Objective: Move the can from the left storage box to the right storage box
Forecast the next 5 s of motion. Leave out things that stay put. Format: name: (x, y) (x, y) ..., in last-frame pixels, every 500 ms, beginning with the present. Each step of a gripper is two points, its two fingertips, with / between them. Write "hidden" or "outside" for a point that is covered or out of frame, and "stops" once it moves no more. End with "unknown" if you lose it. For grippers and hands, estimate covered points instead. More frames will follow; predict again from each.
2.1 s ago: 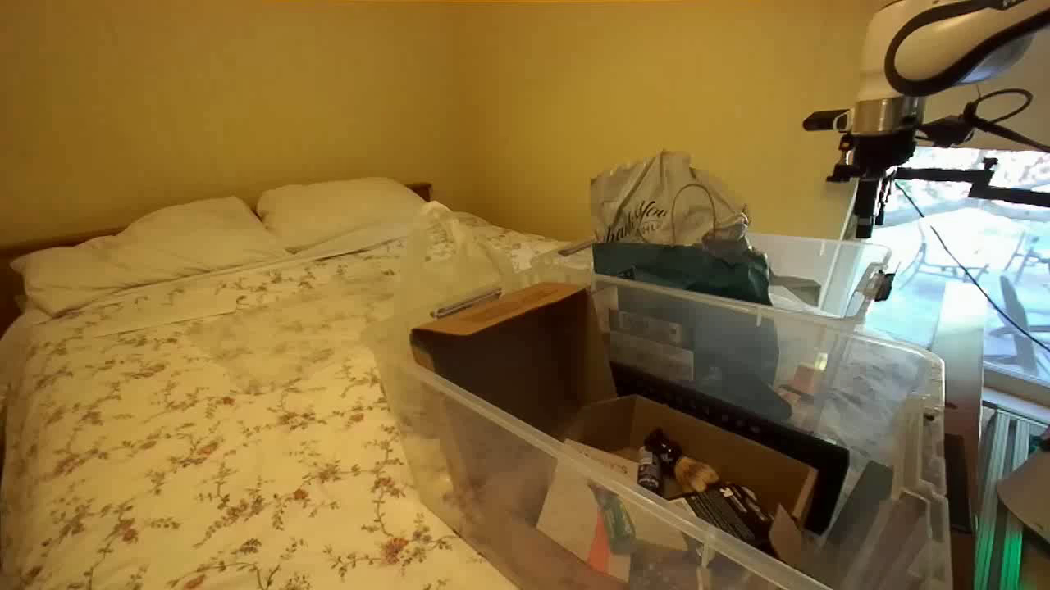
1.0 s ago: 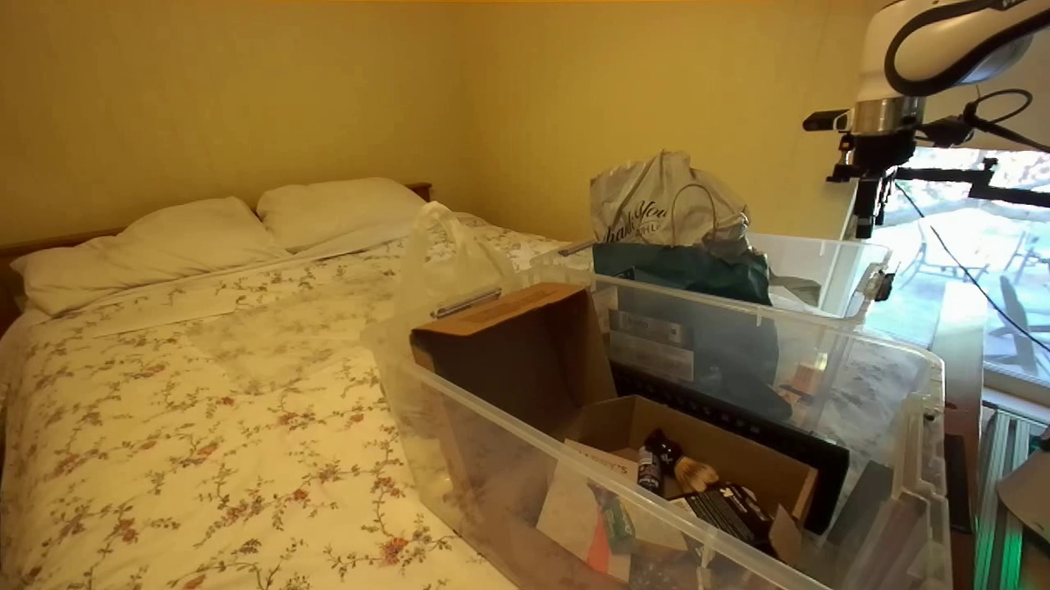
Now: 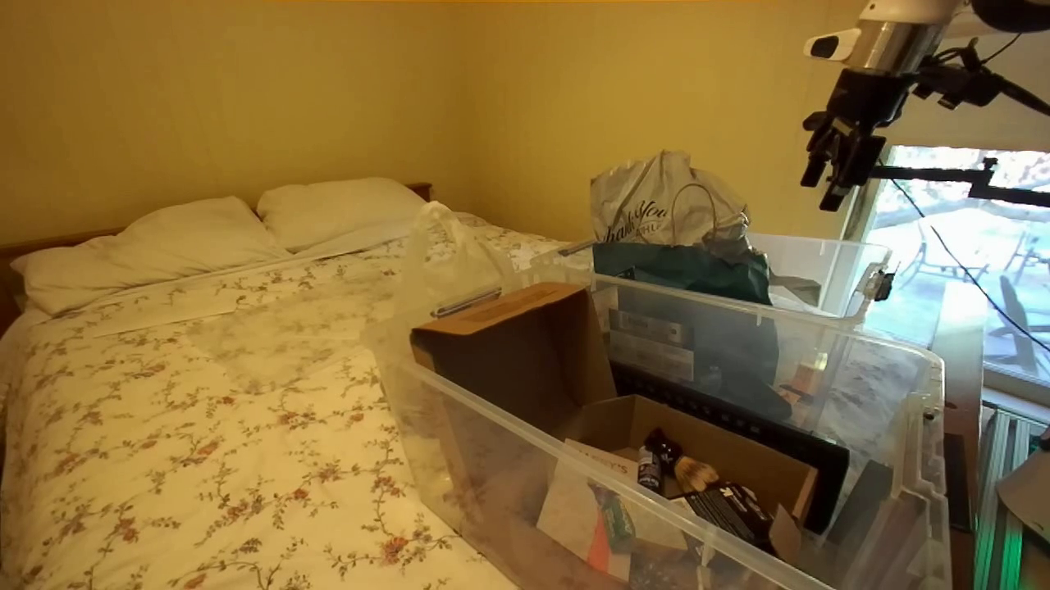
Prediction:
gripper: (807, 186)/(824, 208) (798, 185)/(818, 208) (770, 203)/(823, 237) (718, 262)/(793, 306) (691, 285)/(768, 324) (675, 386)/(757, 414) (607, 418)/(671, 444) (614, 420)/(675, 444) (630, 433)/(683, 457) (634, 443)/(685, 467) (628, 446)/(681, 473)

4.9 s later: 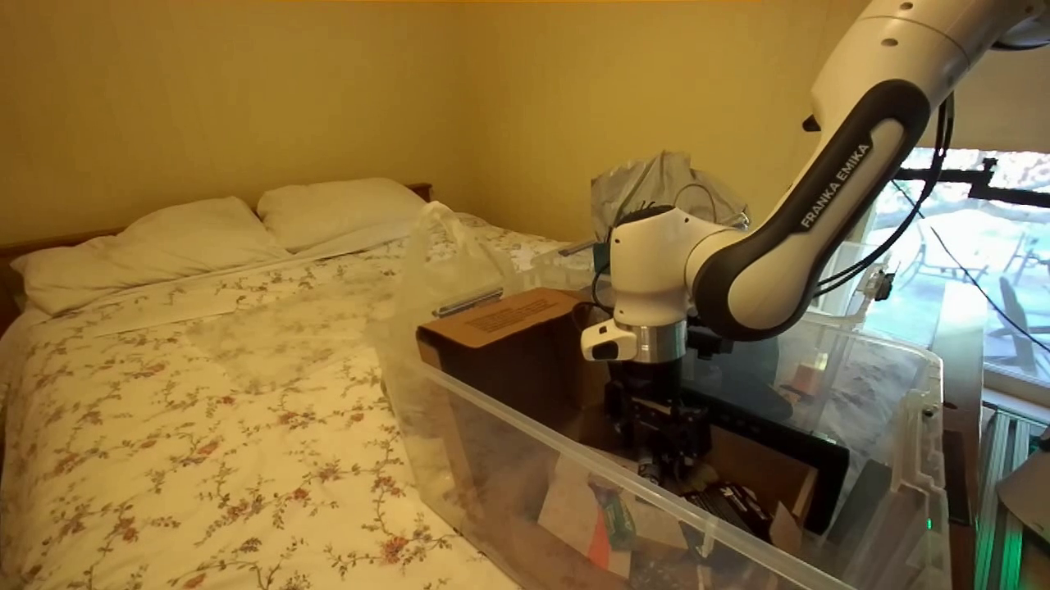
small black can: (650, 472) (650, 474) (645, 477) (635, 468) (630, 420) (626, 363) (628, 317) (630, 270) (669, 234) (699, 265) (730, 315)
open brown cardboard box: (607, 446) (607, 447) (606, 447) (596, 443) (583, 436) stops
gripper: (630, 448)/(682, 474) (633, 451)/(684, 480) (634, 473)/(668, 498) (632, 469)/(654, 487) (635, 434)/(639, 438) (633, 386)/(633, 386) (638, 344)/(638, 344) (637, 306)/(637, 306) (679, 262)/(679, 262) (713, 281)/(715, 284) (721, 238)/(721, 257)

